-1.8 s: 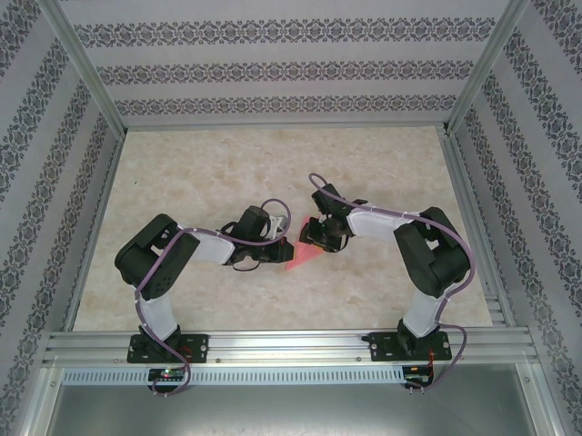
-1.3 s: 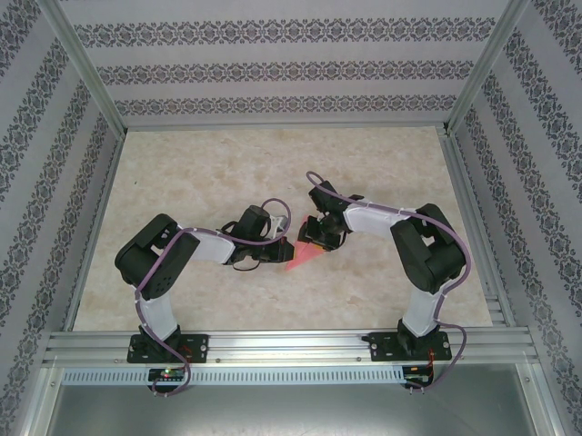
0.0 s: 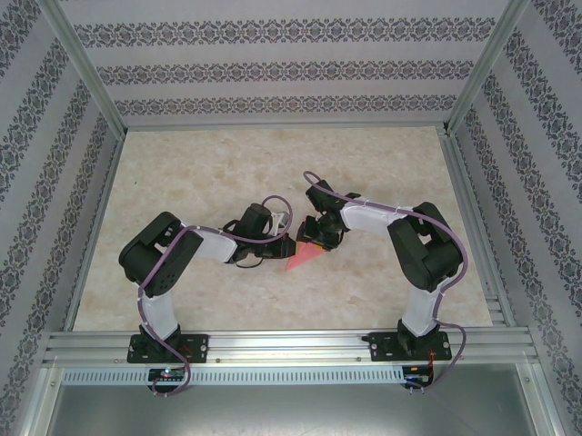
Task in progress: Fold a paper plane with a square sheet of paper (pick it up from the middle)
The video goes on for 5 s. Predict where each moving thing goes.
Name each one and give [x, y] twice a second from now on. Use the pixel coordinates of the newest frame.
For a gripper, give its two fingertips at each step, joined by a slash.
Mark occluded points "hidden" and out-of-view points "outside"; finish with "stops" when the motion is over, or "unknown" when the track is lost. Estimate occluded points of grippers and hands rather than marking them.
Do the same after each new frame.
robot's right gripper: [302, 245]/[315, 249] [303, 228]/[319, 234] [305, 233]/[305, 233] [302, 240]/[302, 240] [308, 236]/[308, 236] [299, 233]/[300, 233] [301, 241]/[301, 241] [319, 228]/[319, 228] [313, 216]/[313, 216] [316, 226]/[317, 227] [318, 209]/[319, 209]

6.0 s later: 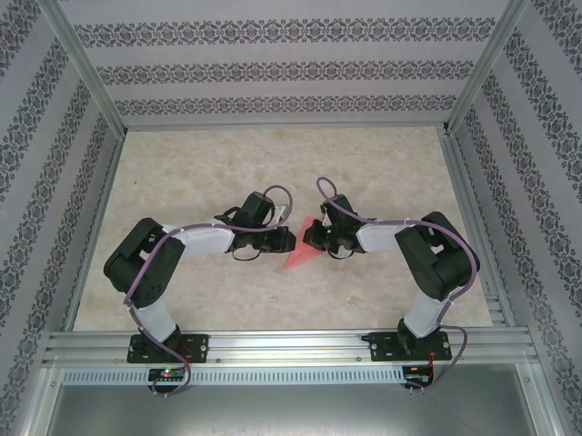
robot's left gripper: [293, 247]/[295, 247] [298, 257]/[300, 257] [296, 261]/[298, 261] [291, 267]/[292, 267] [284, 270]/[285, 270] [289, 265]/[290, 265] stops
robot's right gripper: [305, 241]/[305, 241] [304, 241]/[305, 241] [304, 241]/[304, 241] [304, 241]/[305, 241] [304, 241]/[304, 241] [304, 240]/[304, 240] [299, 239]/[300, 239] [294, 252]/[294, 252] [294, 253]/[294, 253] [298, 250]/[298, 250] [316, 229]/[316, 229]

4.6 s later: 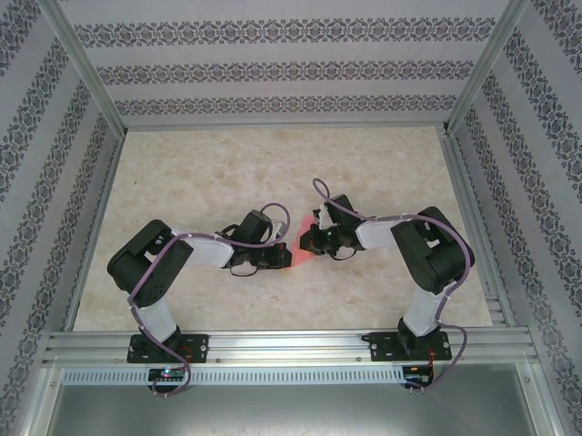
pink folded paper: [308, 241] [308, 241] [308, 241] [306, 242] [305, 241] [303, 236] [297, 214] [295, 212] [274, 204] [265, 219] [262, 232]
robot's left gripper: [290, 265]/[291, 265] [290, 264]/[291, 264] [286, 265]/[292, 264] [270, 246]/[288, 242] [253, 246]/[280, 239] [255, 250]/[278, 240] [279, 240]/[291, 230] [286, 227]/[289, 225] [266, 217]/[268, 217] [249, 225]/[251, 226] [260, 235]/[281, 241]
robot's right gripper: [300, 247]/[300, 247] [320, 225]/[320, 225] [324, 209]/[332, 214] [313, 236]/[324, 244] [303, 233]/[310, 239] [301, 234]/[301, 235] [295, 207]/[296, 208] [291, 207]/[291, 208] [310, 206]/[325, 216] [339, 221]/[360, 233] [345, 227]/[366, 239]

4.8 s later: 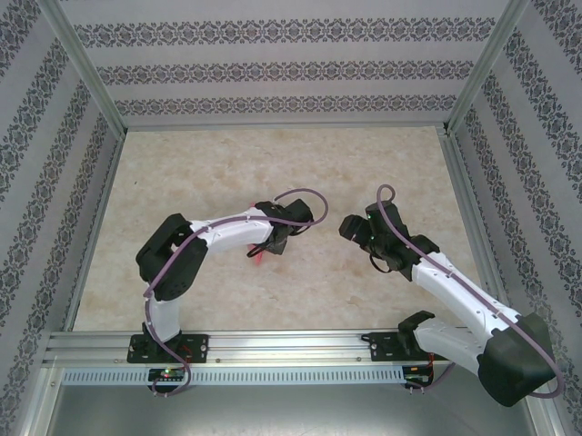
pink folded paper: [262, 232] [263, 233] [263, 233] [275, 240] [287, 242] stops
robot's left gripper: [255, 236]/[268, 242] [228, 226]/[255, 222] [188, 240]/[217, 226] [194, 241]/[222, 227] [206, 239]/[232, 227] [209, 239]/[235, 226] [212, 238]/[237, 225] [223, 245]/[246, 232] [238, 249]/[261, 238] [251, 253]/[273, 243] [269, 262]/[286, 253]
robot's right gripper: [345, 227]/[367, 239] [315, 235]/[329, 240] [243, 242]/[251, 244] [253, 253]/[262, 253] [293, 259]/[304, 255] [273, 241]/[285, 241] [264, 255]/[275, 255] [281, 249]/[292, 249] [289, 252]/[296, 254] [297, 257]/[303, 260] [298, 254]/[303, 258]

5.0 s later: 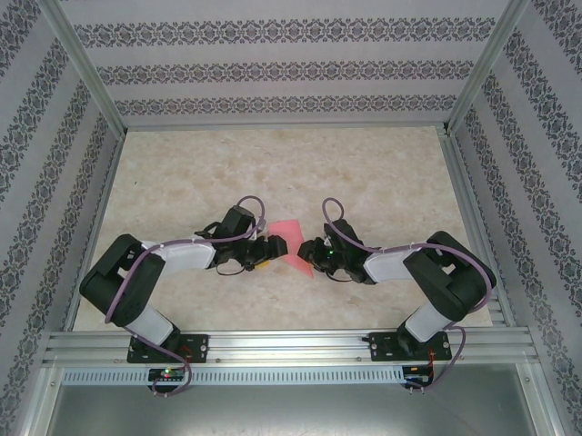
robot's left gripper: [269, 262]/[287, 253] [277, 257]/[286, 252] [280, 253]/[287, 250] [282, 249]/[283, 248] [285, 243]/[285, 243] [284, 239]/[284, 239] [283, 238]/[283, 238] [283, 239]/[283, 239] [283, 239]/[283, 239] [282, 239]/[283, 238] [262, 228]/[271, 220]
robot's right gripper: [298, 254]/[303, 258] [298, 254]/[303, 258] [297, 256]/[302, 259] [297, 258]/[302, 260] [303, 246]/[320, 244] [304, 258]/[321, 251] [288, 257]/[302, 248] [284, 250]/[292, 244] [287, 249]/[292, 245] [288, 247]/[290, 245] [293, 246]/[293, 246]

